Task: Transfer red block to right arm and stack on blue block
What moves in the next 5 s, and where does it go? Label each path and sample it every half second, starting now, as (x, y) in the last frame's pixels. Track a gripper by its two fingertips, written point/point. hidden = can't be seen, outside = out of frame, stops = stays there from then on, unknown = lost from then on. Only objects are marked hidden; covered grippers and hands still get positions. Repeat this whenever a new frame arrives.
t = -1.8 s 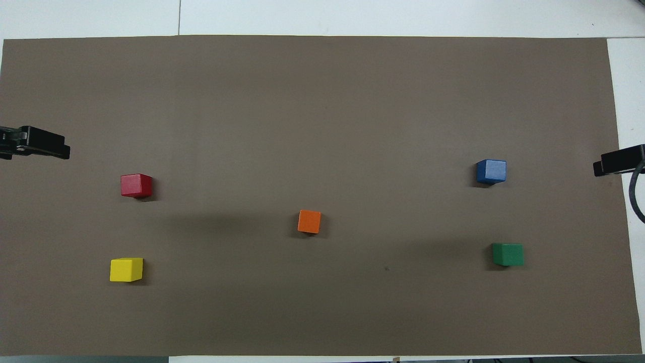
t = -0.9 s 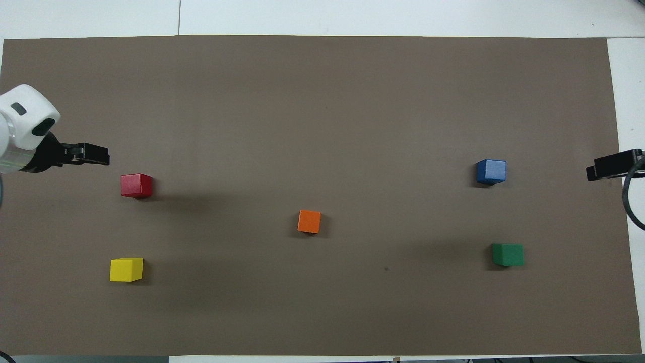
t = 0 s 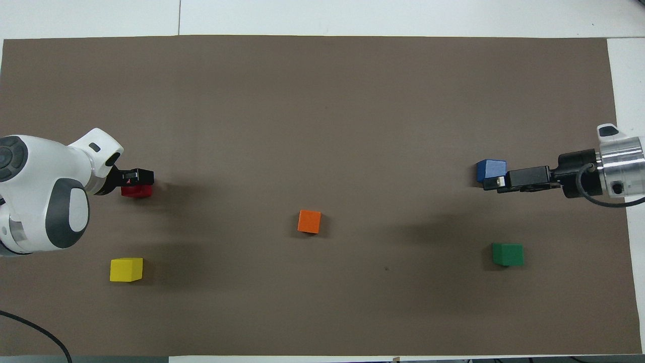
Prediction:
red block: (137, 186) (137, 186) (132, 187) (145, 189) (188, 207) (282, 186) (312, 187) (319, 186) (324, 184) (325, 177) (340, 175)
robot's left gripper: (148, 179)/(112, 183) (151, 181)/(120, 185) (144, 181)/(123, 187) (161, 177)/(140, 194) (257, 193)/(246, 222) (297, 167)/(300, 199) (320, 168)/(328, 199) (324, 170)/(333, 199) (322, 168)/(333, 199) (252, 140)/(266, 191) (146, 141)/(142, 191)
robot's right gripper: (496, 187)/(483, 184) (463, 179)/(464, 176) (411, 178)/(425, 172) (374, 182)/(403, 172) (344, 185)/(384, 173) (322, 184)/(362, 171) (309, 186)/(348, 173) (305, 182)/(331, 173) (307, 180)/(330, 172) (308, 166)/(328, 157) (354, 174)/(363, 167)

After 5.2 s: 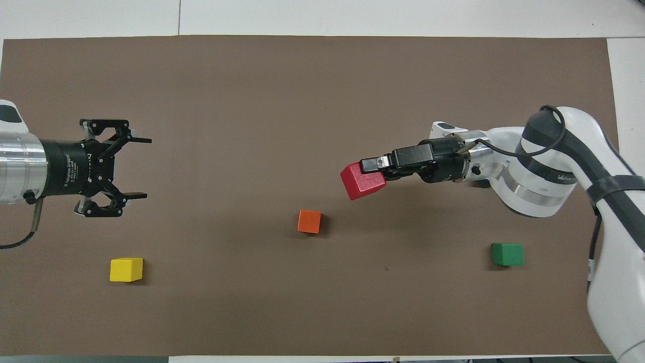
red block: (363, 179) (466, 201) (507, 189) (513, 163) (508, 164) (498, 167) stops
robot's left gripper: (131, 147)/(118, 193) (93, 166)/(53, 194) (74, 155)/(22, 168) (76, 161)/(23, 168) (88, 162)/(35, 168) (93, 159)/(42, 165) (91, 156)/(39, 162) (91, 156)/(39, 163) (92, 161)/(40, 168) stops
robot's right gripper: (387, 179)/(391, 174) (466, 190)/(456, 192) (531, 167)/(509, 172) (521, 150)/(496, 154) (516, 154)/(493, 155) (509, 159)/(487, 159) (508, 157)/(486, 157) (519, 163)/(484, 163) (542, 153)/(500, 153) (566, 152)/(518, 158) (631, 155)/(576, 161)

